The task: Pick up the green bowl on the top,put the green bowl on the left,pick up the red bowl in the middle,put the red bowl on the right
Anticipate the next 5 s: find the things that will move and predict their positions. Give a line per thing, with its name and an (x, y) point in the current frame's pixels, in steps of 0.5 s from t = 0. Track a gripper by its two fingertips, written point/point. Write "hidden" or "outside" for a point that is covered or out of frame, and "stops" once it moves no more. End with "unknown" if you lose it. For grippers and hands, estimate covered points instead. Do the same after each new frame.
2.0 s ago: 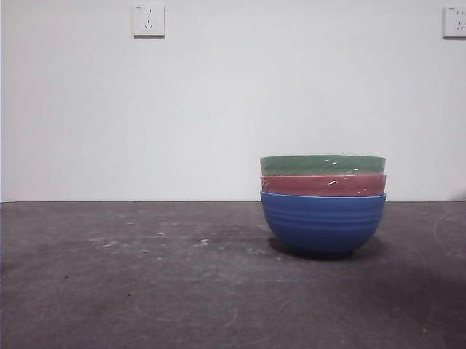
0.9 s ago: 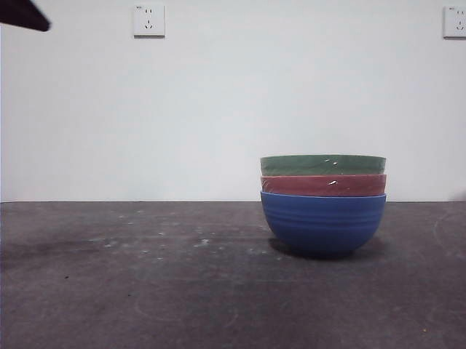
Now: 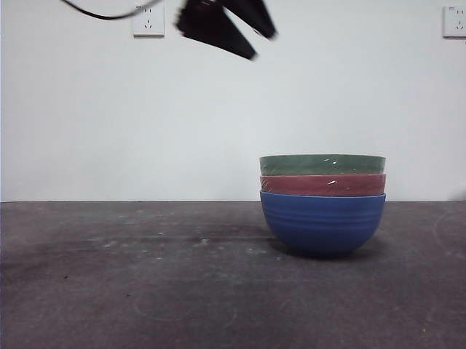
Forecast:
green bowl: (323, 188) (323, 188) (323, 188) (311, 188) (299, 116) (176, 99) (134, 200) (117, 217) stops
red bowl: (323, 207) (323, 207) (323, 207) (313, 205) (317, 206) (319, 206) (319, 206) (319, 206) (319, 206) (326, 203) (335, 182)
blue bowl: (323, 222) (323, 222) (323, 222) (313, 221) (317, 222) (319, 222) (319, 222) (319, 222) (319, 222) (325, 220) (333, 218)
left gripper: (254, 57)/(274, 36) (319, 160)/(336, 158) (320, 161)/(328, 161) (319, 169)/(324, 171) (315, 87)/(321, 89) (201, 70)/(206, 73) (166, 184)/(171, 188) (145, 171)/(156, 173) (135, 63)/(158, 57) outside outside
right gripper: outside outside outside outside outside outside outside outside (347, 80)/(378, 94) (299, 173)/(319, 174) (298, 168)/(304, 163)

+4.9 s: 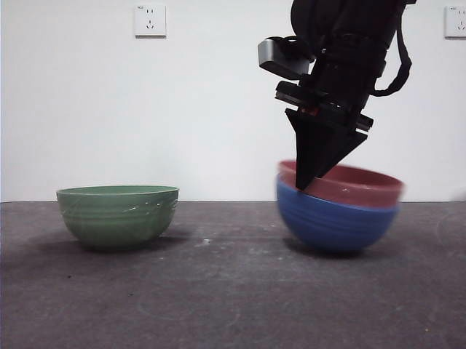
red bowl: (339, 199) (321, 117) (215, 149) (216, 239) stops
blue bowl: (336, 217) (323, 222) stops
right gripper: (300, 189)/(307, 184) (287, 90)/(292, 85) (166, 115)/(174, 108) (179, 179)/(190, 173) (226, 1)/(245, 7) outside outside outside outside outside outside

